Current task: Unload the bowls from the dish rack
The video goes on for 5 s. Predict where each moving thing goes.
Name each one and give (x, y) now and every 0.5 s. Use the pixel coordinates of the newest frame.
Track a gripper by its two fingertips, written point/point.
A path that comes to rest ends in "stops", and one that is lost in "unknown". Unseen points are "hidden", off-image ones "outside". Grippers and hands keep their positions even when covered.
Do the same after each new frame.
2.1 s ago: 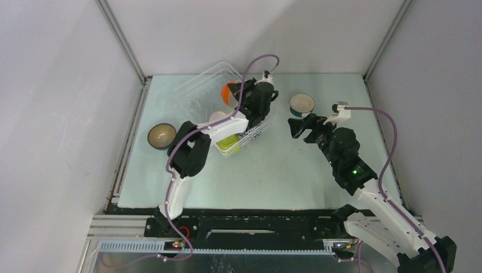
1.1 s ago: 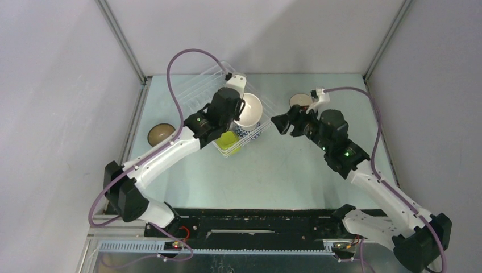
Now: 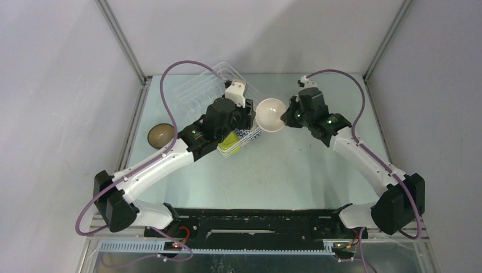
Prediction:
orange bowl with white interior: (271, 115) (311, 105) (327, 104) (330, 106) stops
robot's left gripper: (243, 110)/(255, 113) (236, 115)/(252, 119) (236, 114)/(252, 118) (236, 115)/(252, 119) (237, 115)/(253, 119) (233, 118)/(251, 122) (217, 110)/(239, 113) (222, 114)/(242, 120) (235, 111)/(248, 116) (237, 117)/(247, 121) (235, 111)/(244, 114)
robot's right gripper: (284, 117)/(284, 117) (330, 116)/(330, 116) (342, 110)/(342, 110) (341, 117)/(341, 117) (338, 112)/(345, 118) (321, 102)/(339, 113) (284, 113)/(305, 117) (279, 120)/(300, 121) stops

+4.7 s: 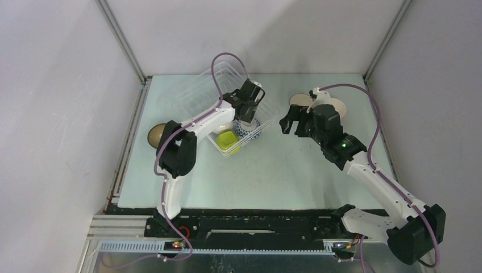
blue patterned bowl with red interior: (248, 128) (246, 123) (244, 118) (244, 115) (246, 115) (246, 115) (246, 114) (245, 113) stops
robot's left gripper: (237, 115)/(247, 119) (232, 107)/(241, 111) (228, 102)/(241, 107) (240, 99)/(257, 110) (242, 108)/(256, 121) (243, 111)/(255, 123) (240, 107)/(252, 120) (238, 106)/(250, 118) (240, 105)/(253, 115) (241, 106)/(254, 118) (240, 106)/(252, 120)

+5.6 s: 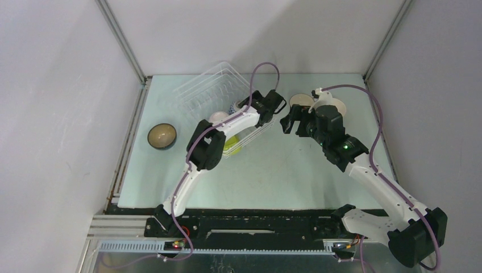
robot's left gripper: (240, 106)/(250, 118) (241, 106)/(250, 117) (239, 96)/(249, 106) (238, 97)/(250, 109) (245, 105)/(257, 119) (242, 107)/(254, 121) (237, 104)/(249, 118) (238, 103)/(249, 116) (236, 102)/(247, 115) (235, 99)/(245, 111) (233, 99)/(242, 110)

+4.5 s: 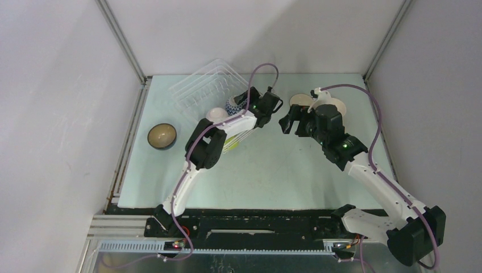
blue patterned bowl with red interior: (236, 106) (235, 104) (234, 103) (235, 102) (236, 100) (236, 99) (235, 100) (237, 99) (247, 95) (255, 102) (265, 112)
robot's left gripper: (235, 99)/(245, 111) (233, 99)/(242, 110) (233, 100)/(239, 108) (232, 98)/(237, 104) (233, 98)/(236, 102) (232, 95)/(234, 97) (231, 95)/(231, 95) (227, 91)/(227, 91) (226, 90)/(226, 90) (239, 102)/(239, 102) (253, 115)/(253, 115)
robot's right gripper: (281, 120)/(301, 121) (280, 121)/(300, 121) (280, 121)/(300, 121) (280, 121)/(300, 121) (280, 121)/(300, 121) (280, 120)/(299, 121) (280, 120)/(299, 121) (287, 122)/(306, 123) (288, 120)/(306, 121) (275, 115)/(290, 114) (277, 112)/(289, 112)

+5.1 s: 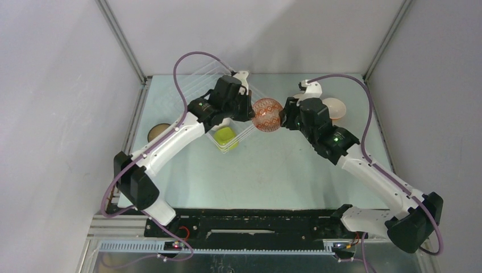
blue patterned bowl with red interior: (267, 115) (282, 111) (308, 111) (316, 122) (320, 128) stops
lime green bowl: (225, 138) (225, 138) (225, 138) (225, 138) (225, 138) (225, 138) (225, 138) (226, 138) (228, 138) (230, 138) (234, 132)
robot's left gripper: (255, 115)/(255, 115) (258, 111)/(267, 112) (245, 118)/(261, 116) (229, 108)/(248, 105) (224, 107)/(244, 105) (216, 109)/(237, 107) (205, 112)/(226, 111) (208, 123)/(228, 121) (215, 132)/(232, 129) (223, 134)/(238, 129) (226, 122)/(241, 116)
robot's right gripper: (280, 113)/(291, 113) (289, 112)/(289, 112) (329, 123)/(329, 123) (330, 136)/(330, 136) (330, 132)/(334, 136) (323, 124)/(341, 135) (298, 121)/(319, 125) stops

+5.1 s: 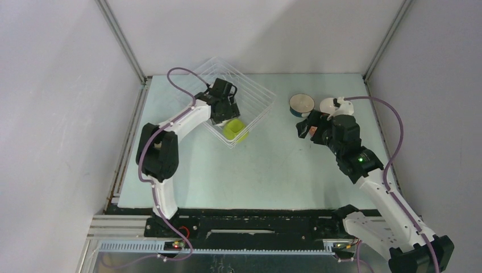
white bowl: (221, 116) (220, 115) (224, 113) (234, 108) (235, 108) (237, 106) (237, 105) (235, 104) stops
robot's left gripper: (222, 122)/(237, 116) (208, 113)/(223, 107) (212, 111)/(227, 106) (228, 107)/(242, 102) (231, 101)/(246, 106) (235, 101)/(248, 111) (234, 104)/(247, 115) (231, 101)/(243, 112) (230, 100)/(243, 111) stops

